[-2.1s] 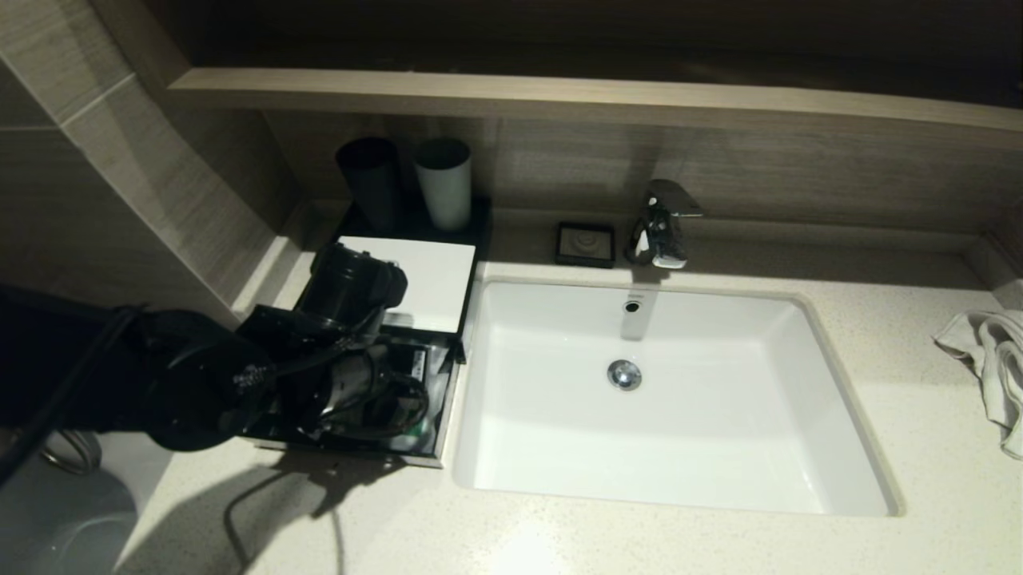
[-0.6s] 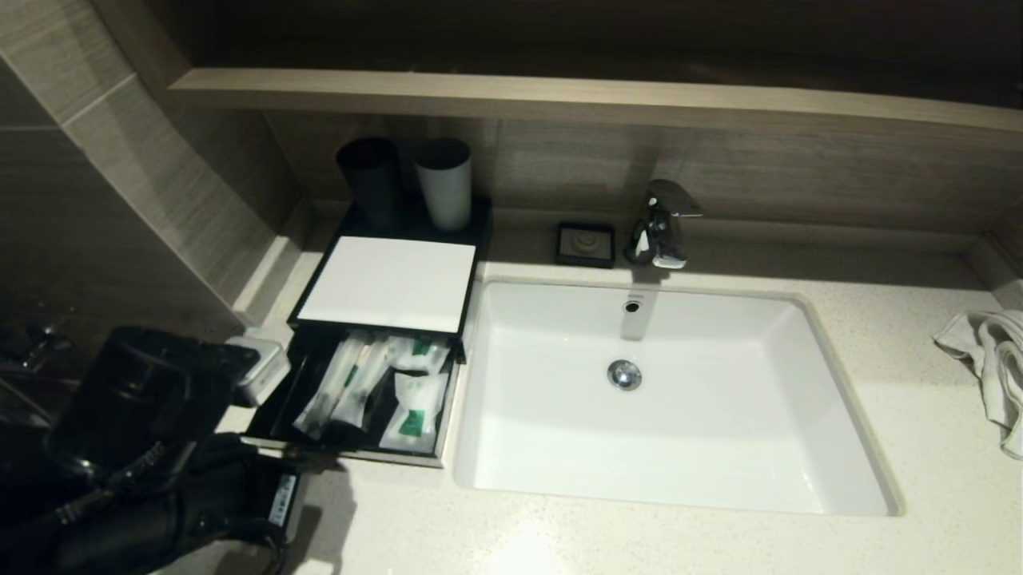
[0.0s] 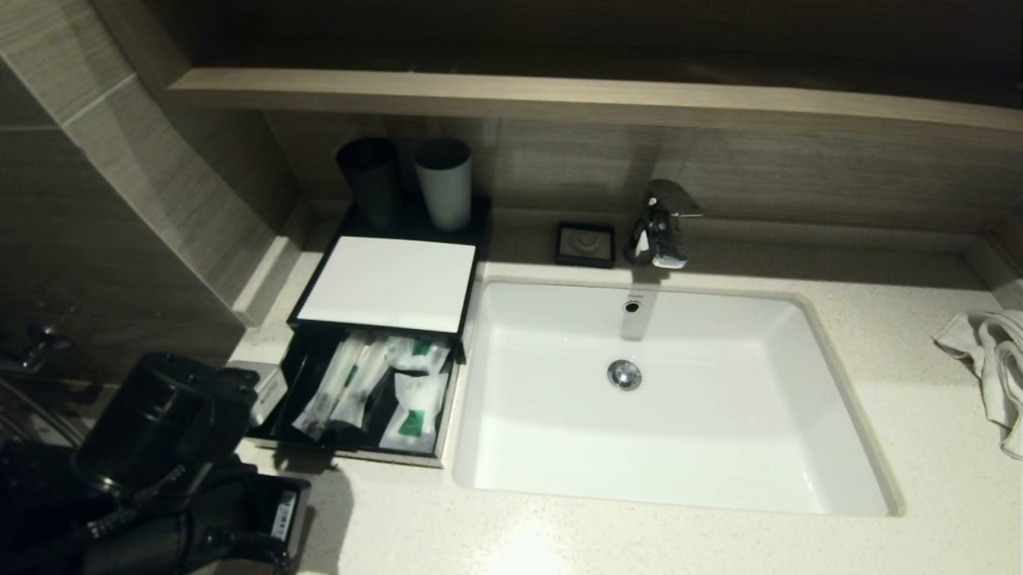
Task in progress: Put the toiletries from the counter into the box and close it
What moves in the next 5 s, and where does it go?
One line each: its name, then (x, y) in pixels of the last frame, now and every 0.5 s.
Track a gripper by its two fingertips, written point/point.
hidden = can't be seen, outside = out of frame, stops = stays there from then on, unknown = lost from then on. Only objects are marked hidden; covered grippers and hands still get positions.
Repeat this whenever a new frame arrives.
black toiletry box drawer: (358, 390) (360, 386) (361, 382) (364, 375) (370, 358) (371, 355) (371, 355) (371, 355) (371, 355) (371, 354) (373, 347)
robot's left gripper: (289, 484)/(292, 484) (301, 473)/(304, 473) (310, 458)/(312, 458) (320, 433)/(322, 433) (328, 412)/(330, 412) (340, 387)/(342, 387) (337, 372)/(340, 372) (323, 404)/(326, 404) (336, 423)/(338, 423) (348, 421)/(350, 421) (362, 403)/(364, 403)

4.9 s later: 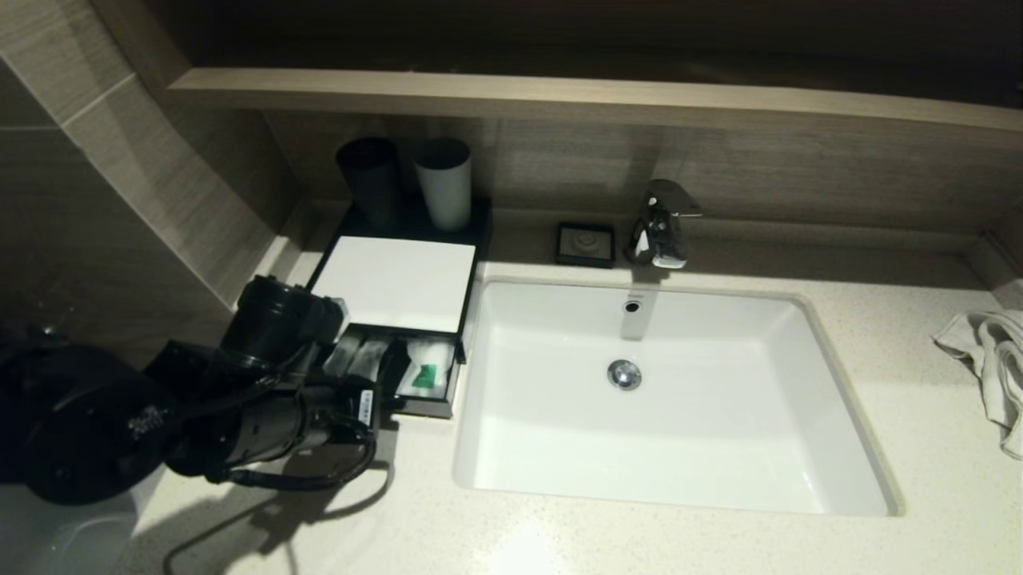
black toiletry box drawer: (372, 348) (377, 336) (381, 325) (384, 315) (387, 306) stops
robot's left gripper: (360, 406)/(362, 406) (371, 391)/(374, 391) (381, 378)/(383, 378) (388, 367)/(390, 367) (395, 355)/(397, 355) (397, 351)/(399, 351) (398, 350)/(400, 350) (398, 347)/(400, 347) (385, 361)/(387, 361) (347, 391)/(350, 392) (224, 442)/(227, 442)

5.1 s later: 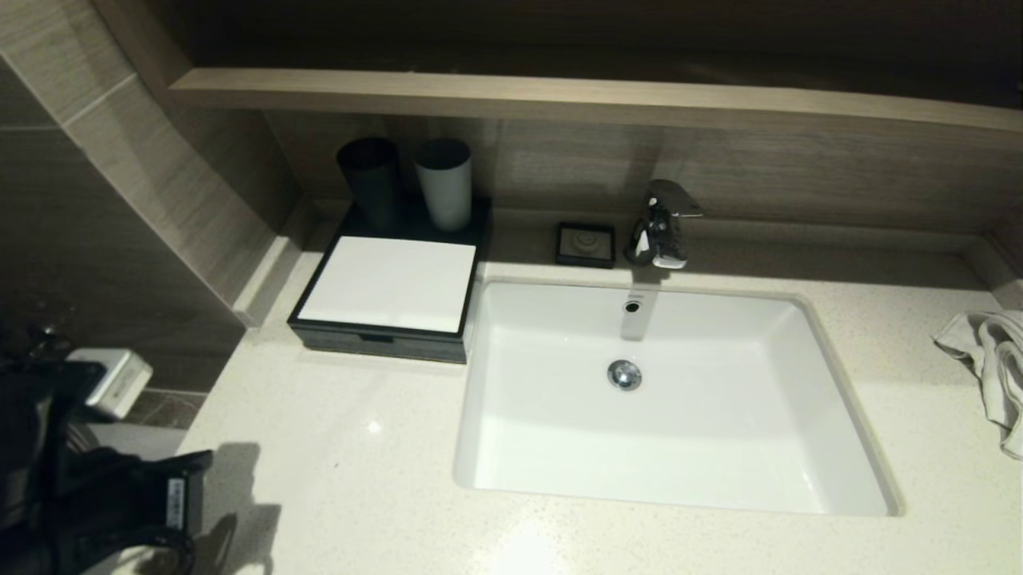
robot's left gripper: (204, 454)/(207, 454) (113, 528)/(116, 528) (24, 531)/(27, 532) outside outside outside outside outside outside outside outside

